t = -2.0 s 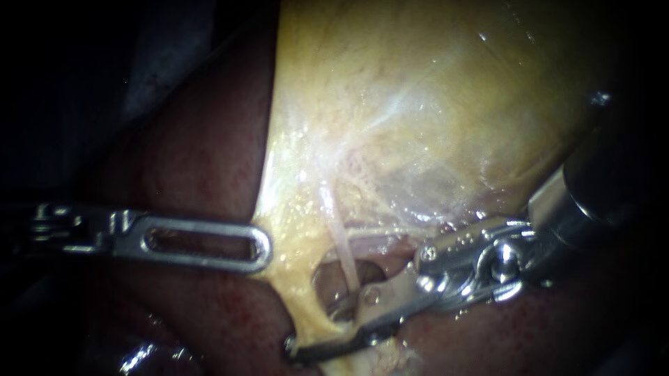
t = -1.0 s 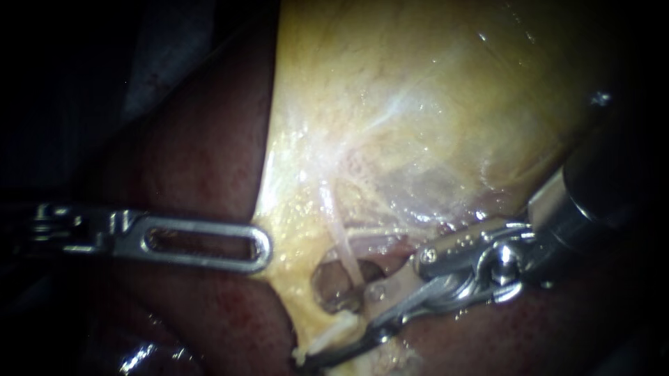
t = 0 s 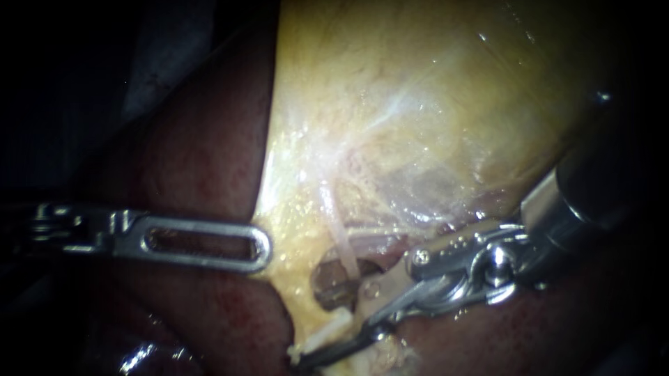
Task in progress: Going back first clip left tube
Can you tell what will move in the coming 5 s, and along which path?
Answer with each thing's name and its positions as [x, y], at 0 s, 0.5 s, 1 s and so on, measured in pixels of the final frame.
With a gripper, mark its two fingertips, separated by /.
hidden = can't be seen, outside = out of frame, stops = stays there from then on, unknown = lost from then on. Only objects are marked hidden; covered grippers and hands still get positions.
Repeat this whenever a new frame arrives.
white surgical clip: [320, 334] [304, 339] [311, 339] [311, 334] [309, 328] [310, 325] [313, 324] [316, 323] [321, 322] [327, 321] [329, 327]
right gripper: [296, 300]/[294, 366] [283, 305]/[279, 367] [288, 301]/[284, 366] [286, 299]/[283, 362] [283, 297]/[281, 358] [283, 295]/[281, 355] [287, 295]/[283, 353] [291, 294]/[285, 351] [296, 293]/[291, 352] [301, 292]/[297, 353] [302, 295]/[301, 362]

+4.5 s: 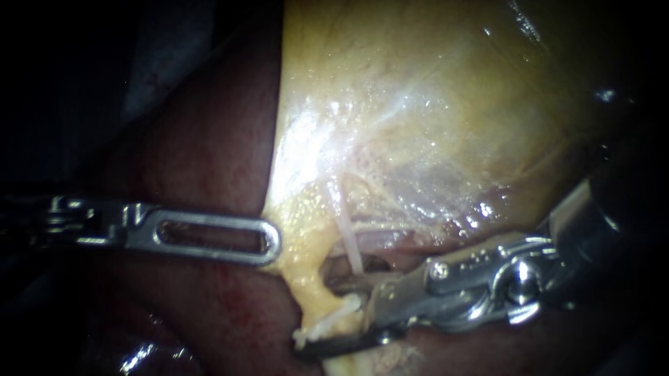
white surgical clip: [327, 321] [329, 327] [331, 334] [322, 331] [312, 329] [318, 327] [327, 327] [336, 326] [324, 326] [304, 328] [310, 325]
yellow tissue tube: [317, 309] [317, 311] [317, 312] [310, 312] [302, 311] [307, 311] [315, 311] [323, 310] [314, 310] [299, 310] [303, 309]
right gripper: [301, 292]/[297, 353] [302, 295]/[301, 362] [302, 298]/[305, 371] [291, 294]/[295, 367] [279, 290]/[285, 362] [286, 288]/[291, 361] [297, 287]/[300, 361] [308, 286]/[310, 360] [295, 286]/[298, 360] [272, 287]/[276, 359] [281, 283]/[281, 357]

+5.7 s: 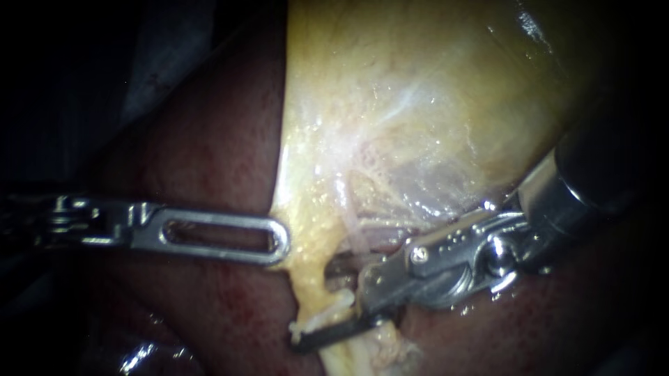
white surgical clip: [323, 315] [314, 321] [327, 331] [339, 326] [343, 322] [346, 323] [336, 326] [314, 325] [295, 322] [277, 327] [278, 333]
yellow tissue tube: [313, 306] [307, 307] [317, 310] [327, 309] [331, 308] [332, 309] [324, 310] [306, 309] [291, 308] [280, 309] [282, 311]
right gripper: [297, 273]/[293, 348] [290, 280]/[286, 349] [301, 289]/[298, 361] [313, 285]/[312, 361] [318, 283]/[319, 361] [320, 285]/[323, 363] [309, 289]/[312, 364] [283, 286]/[285, 357] [261, 278]/[265, 349] [241, 282]/[245, 352] [243, 287]/[246, 358]

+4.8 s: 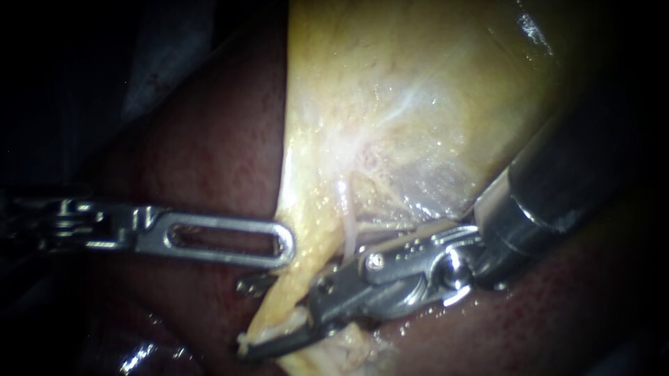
white surgical clip: [272, 331] [287, 335] [308, 333] [329, 330] [339, 332] [332, 340] [332, 339] [332, 338] [313, 340] [299, 336] [301, 337]
yellow tissue tube: [277, 310] [290, 311] [305, 311] [321, 311] [329, 312] [325, 314] [325, 313] [324, 313] [310, 313] [299, 313] [302, 313]
right gripper: [236, 285]/[240, 356] [252, 290]/[255, 361] [268, 288]/[275, 360] [285, 286]/[295, 359] [297, 289]/[306, 360] [303, 300]/[302, 364] [308, 306]/[304, 362] [307, 306]/[303, 361] [284, 299]/[282, 364] [266, 296]/[265, 361] [267, 299]/[268, 362]

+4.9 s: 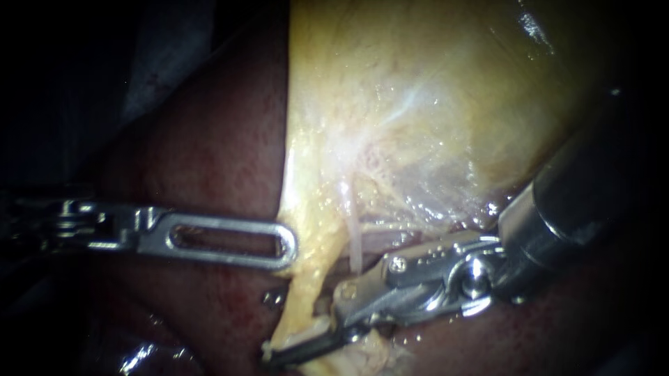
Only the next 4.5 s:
white surgical clip: [298, 337] [316, 337] [299, 341] [315, 349] [327, 352] [330, 347] [331, 340] [333, 335] stops
yellow tissue tube: [299, 313] [314, 313] [300, 314] [312, 316] [321, 316] [323, 314] stops
right gripper: [263, 300]/[264, 362] [282, 296]/[284, 361] [266, 302]/[268, 364] [275, 325]/[288, 372] [282, 335]/[302, 375] [294, 321]/[310, 372] [321, 295]/[321, 362] [353, 265]/[348, 342] [395, 228]/[399, 306] [437, 190]/[450, 270]

